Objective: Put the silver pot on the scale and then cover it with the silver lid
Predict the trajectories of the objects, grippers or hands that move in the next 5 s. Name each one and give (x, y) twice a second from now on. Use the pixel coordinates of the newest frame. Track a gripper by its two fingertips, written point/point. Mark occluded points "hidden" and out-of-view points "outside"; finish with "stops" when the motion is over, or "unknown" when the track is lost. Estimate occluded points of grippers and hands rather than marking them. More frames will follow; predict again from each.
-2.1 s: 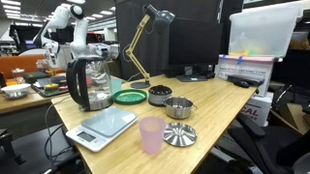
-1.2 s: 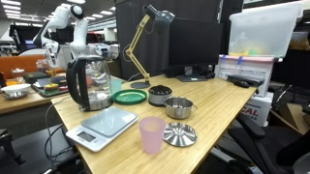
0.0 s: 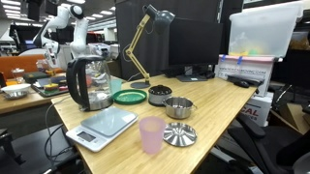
gripper: (52, 15)/(35, 20) (57, 16)/(39, 21) (90, 33)/(74, 35) (91, 33)/(75, 36) (91, 34)/(74, 36) (90, 35)/(74, 37) (97, 37)/(81, 39) (114, 51)/(99, 51) (123, 52)/(108, 52) (123, 52)/(109, 52) (136, 62)/(123, 62)

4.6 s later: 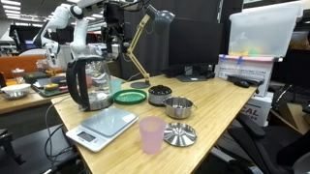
gripper: (125, 53)/(111, 53) (138, 64)/(125, 64) (144, 66)/(132, 67) (144, 66)/(132, 67) (148, 74)/(137, 74) (157, 83)/(146, 83) (159, 83)/(148, 83) (159, 84)/(148, 83) (165, 96)/(154, 94) (174, 103)/(164, 99) (176, 104)/(166, 101)

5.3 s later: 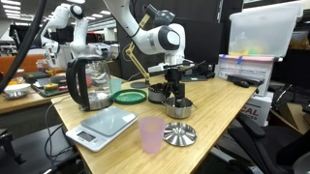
silver pot: (179, 107) (174, 107) (169, 107) (163, 103) (157, 97) (150, 90) (132, 90) (126, 94) (120, 99) (108, 105) (108, 110)
gripper: (177, 108)/(168, 105) (175, 110)/(169, 108) (161, 108)/(159, 107) (154, 107)/(153, 106) (153, 97)/(152, 97) (142, 91)/(141, 91) (122, 92)/(121, 92) (118, 95)/(117, 94) (113, 104)/(112, 103) (99, 107)/(98, 106) (99, 112)/(98, 112)

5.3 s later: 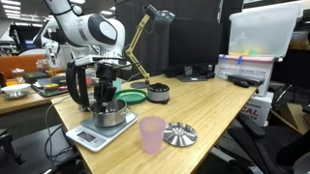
gripper: (103, 112)/(99, 111) (112, 101)/(102, 99) (128, 87)/(118, 85) (127, 88)/(118, 86) (143, 83)/(134, 82) (172, 82)/(162, 82) (183, 80)/(172, 80) (184, 80)/(173, 80) (186, 85)/(175, 84) (184, 95)/(175, 92) (185, 111)/(175, 105)

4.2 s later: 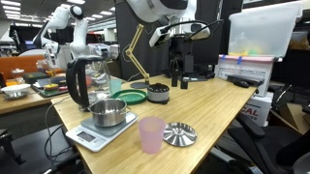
silver lid: (179, 134) (179, 134) (179, 134) (179, 134) (179, 134) (179, 134) (179, 134) (179, 134) (179, 134) (179, 134) (182, 121)
gripper: (185, 89)/(175, 87) (184, 104)/(175, 99) (185, 110)/(175, 104) (184, 114)/(174, 107) (181, 127)/(170, 119) (175, 134)/(165, 123) (181, 132)/(171, 121) (180, 135)/(170, 123) (178, 136)/(171, 127) (174, 136)/(172, 134) (173, 134)/(173, 134)

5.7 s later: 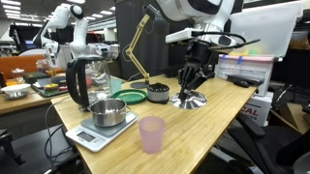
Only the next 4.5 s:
silver lid: (188, 100) (167, 91) (159, 91) (148, 92) (137, 93) (125, 95) (109, 93) (98, 93) (99, 96) (99, 99)
gripper: (183, 101)/(182, 101) (161, 91)/(160, 91) (152, 91)/(152, 91) (146, 94)/(145, 94) (134, 96)/(134, 96) (120, 95)/(119, 95) (106, 89)/(105, 89) (96, 94)/(95, 94) (96, 95)/(95, 95) (99, 100)/(98, 100)

